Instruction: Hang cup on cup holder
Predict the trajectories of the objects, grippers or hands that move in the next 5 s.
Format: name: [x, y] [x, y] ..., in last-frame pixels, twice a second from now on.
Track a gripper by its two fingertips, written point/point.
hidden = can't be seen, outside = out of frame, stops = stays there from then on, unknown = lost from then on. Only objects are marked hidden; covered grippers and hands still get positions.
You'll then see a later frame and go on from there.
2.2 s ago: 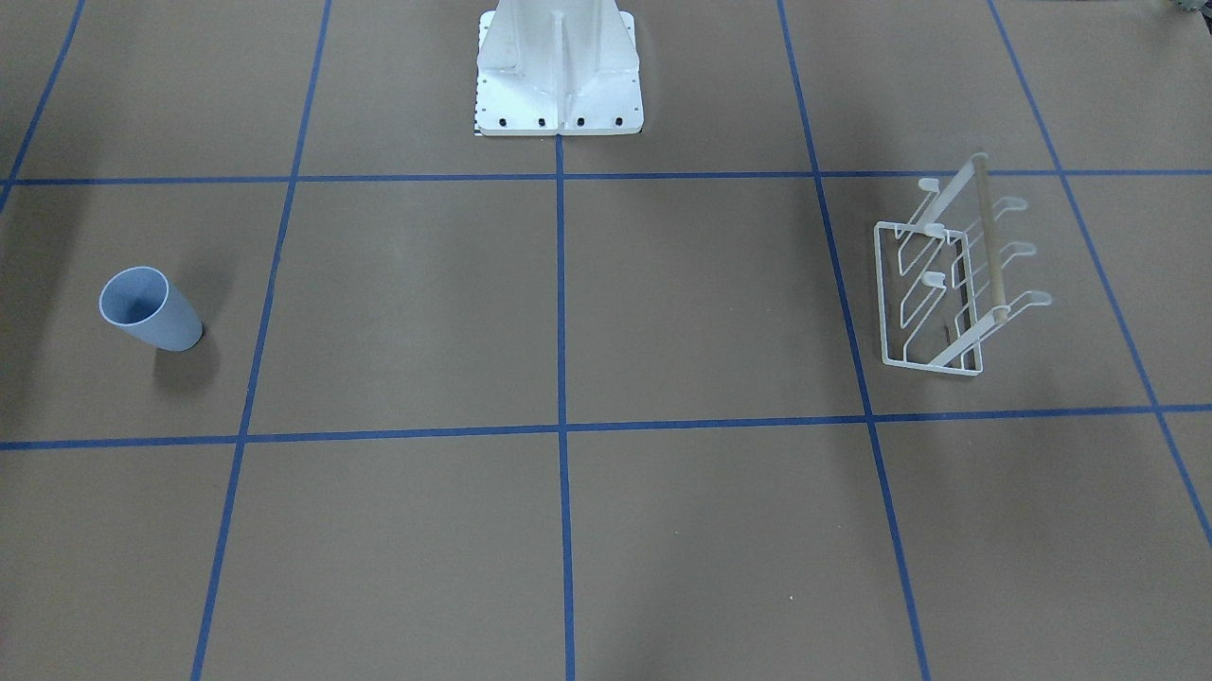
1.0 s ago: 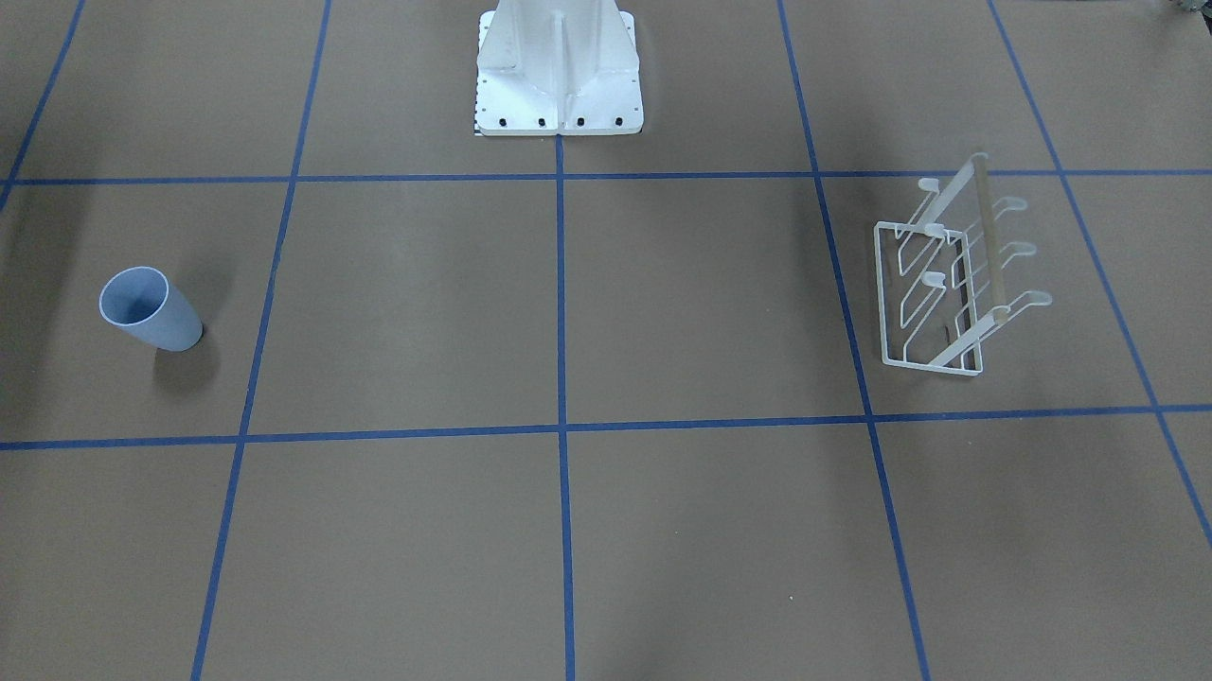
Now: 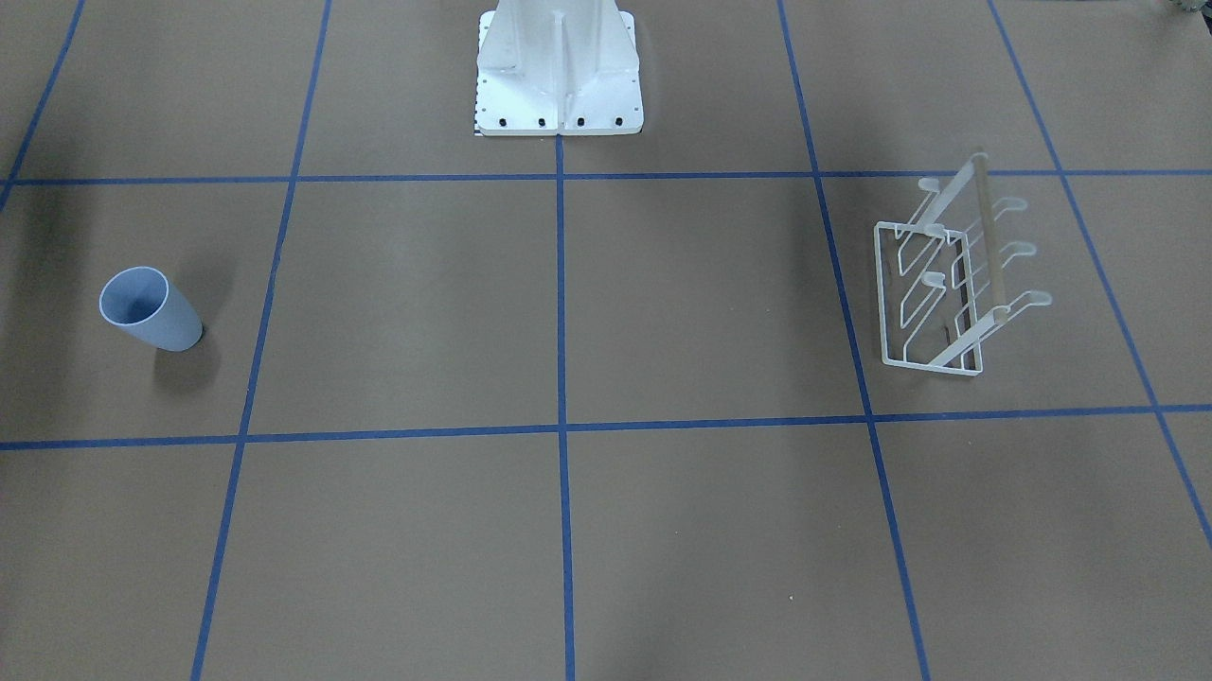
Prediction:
light blue cup: [151, 310] [151, 310] [151, 310] [151, 310] [151, 310] [151, 310] [151, 310] [159, 305] [179, 292] [221, 266] [262, 240]
robot's right gripper: outside outside [44, 297]/outside [98, 290]/[25, 315] [129, 287]/[59, 313] [140, 295]/[70, 319] [139, 309]/[71, 331] [131, 319]/[104, 328] [141, 302]/[138, 303] [174, 292]/[171, 293] [222, 268]/[219, 270]

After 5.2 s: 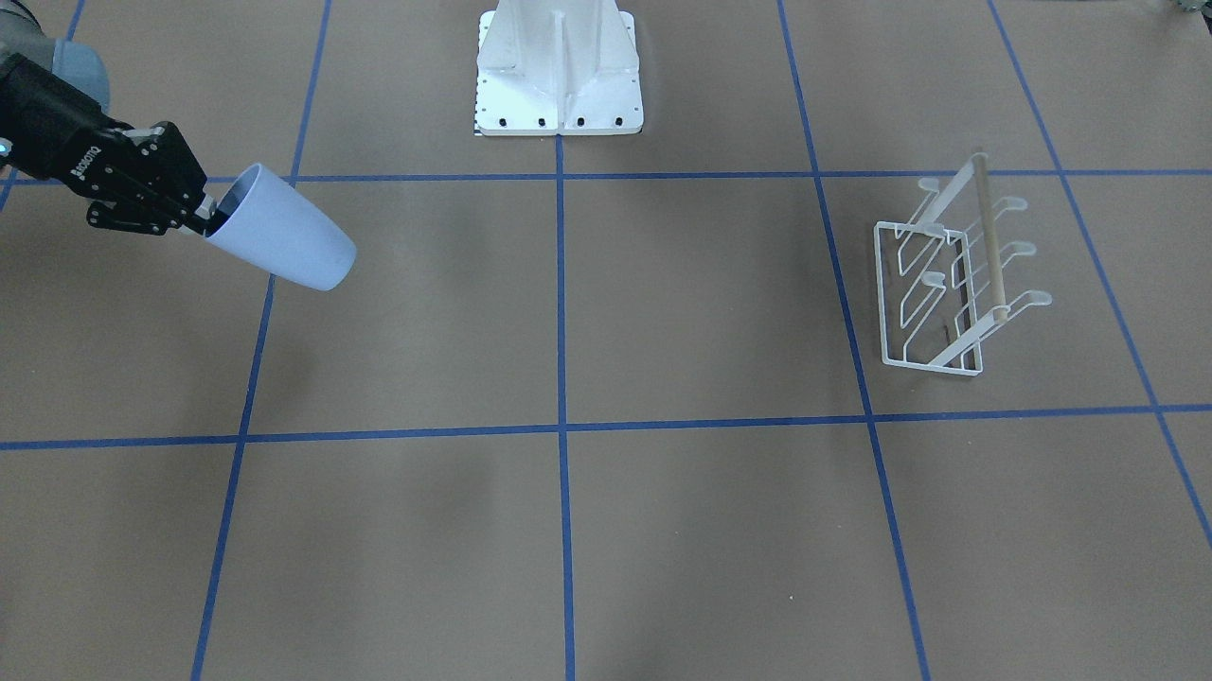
light blue cup: [280, 229] [323, 155] [366, 82] [419, 34] [480, 10] hidden hidden hidden hidden hidden hidden
robot's left gripper: outside [1210, 247]/[1153, 213] [1134, 209]/[1087, 149] [984, 172]/[964, 93] [825, 131]/[827, 45] [735, 92]/[745, 5] [672, 57]/outside [618, 19]/outside outside outside outside
robot's right gripper: [238, 237]/[236, 239] [271, 142]/[270, 145] [315, 88]/[315, 92] [382, 60]/[382, 64] [444, 17]/[445, 21] outside outside outside outside stops

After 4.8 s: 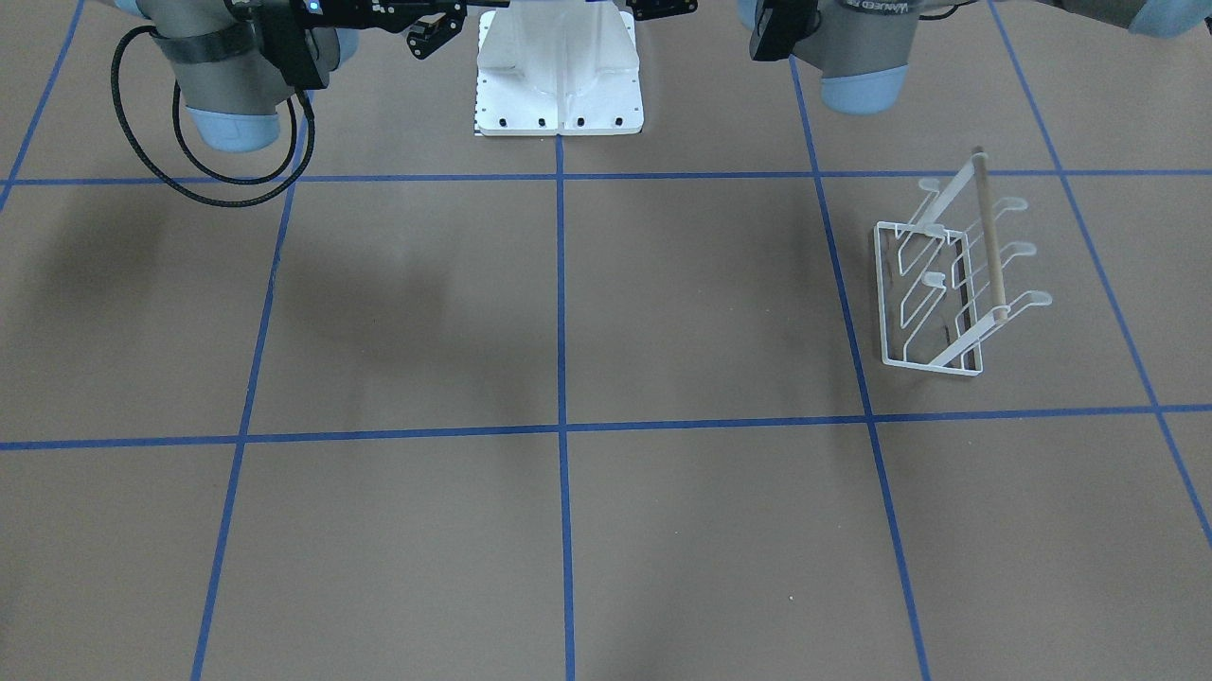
light blue cup: hidden hidden hidden hidden hidden hidden hidden [774, 222] [848, 214] [921, 207] [940, 208]
robot's left gripper: outside outside outside outside outside [659, 61]/[651, 2] [738, 182]/[711, 144] [825, 214]/[778, 194] [908, 206]/[848, 197] [968, 188]/[902, 186] [1002, 184]/[937, 184]
robot's right gripper: outside outside outside outside/[502, 35] outside/[465, 74] [342, 127]/[338, 205] [188, 328]/[149, 377] [81, 439]/[8, 458] outside outside outside

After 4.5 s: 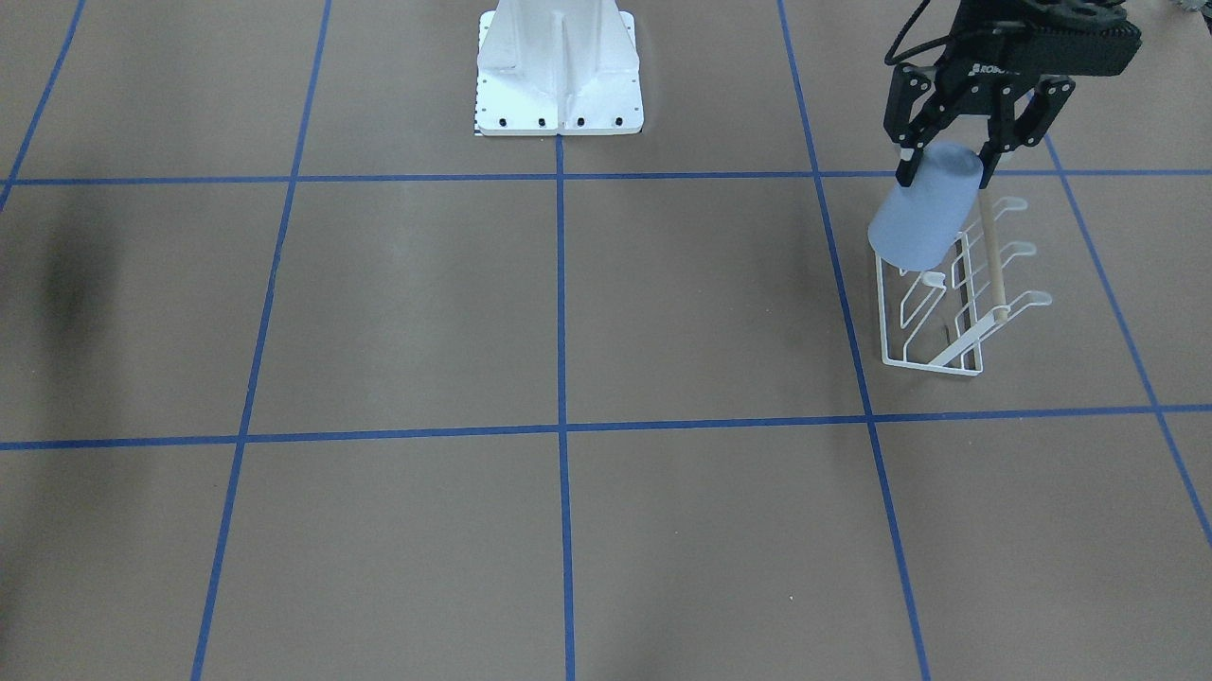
light blue cup: [926, 206] [941, 208] [950, 216] [950, 233] [949, 250] [948, 266] [944, 282] [923, 292] [911, 295] stops
robot's left gripper: [971, 187]/[905, 185] [1003, 185]/[937, 184] [991, 204]/[928, 203] [987, 227]/[924, 226] [988, 242]/[926, 241] [989, 256]/[927, 254] [980, 273]/[921, 271] [1001, 270]/[919, 267] [1060, 262]/[973, 257] [1159, 253]/[1067, 247] outside/[1131, 246]

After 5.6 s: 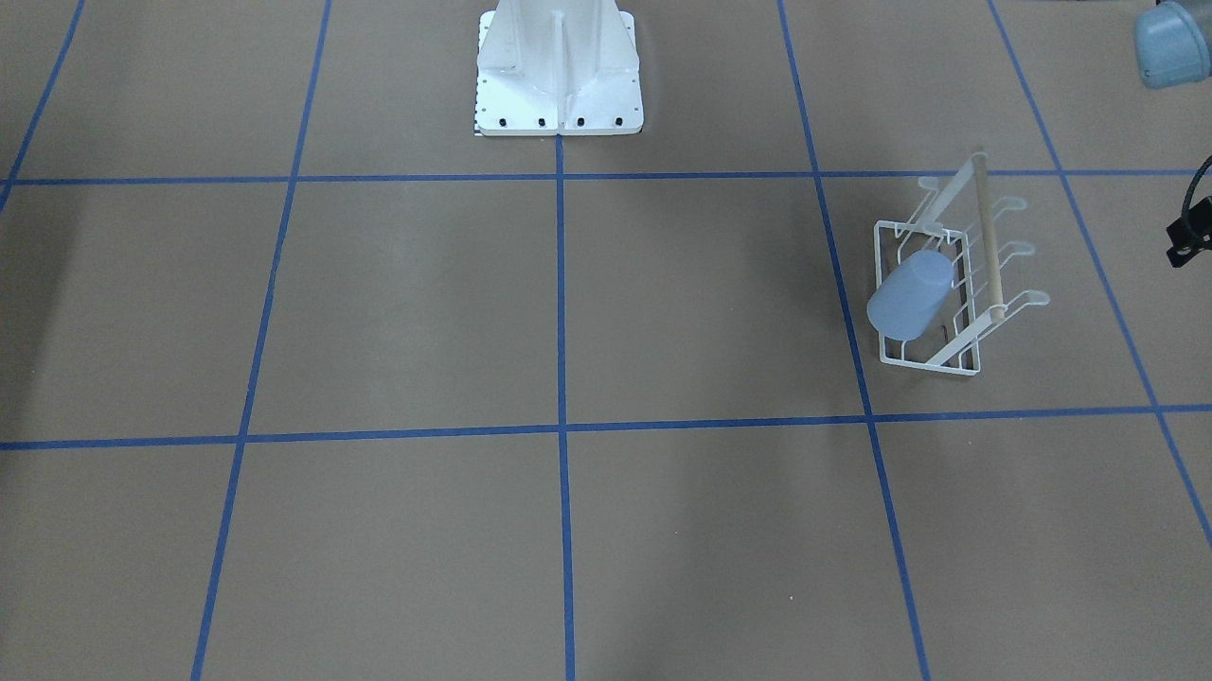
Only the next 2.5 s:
robot's left gripper: outside/[1175, 260] outside outside outside outside outside

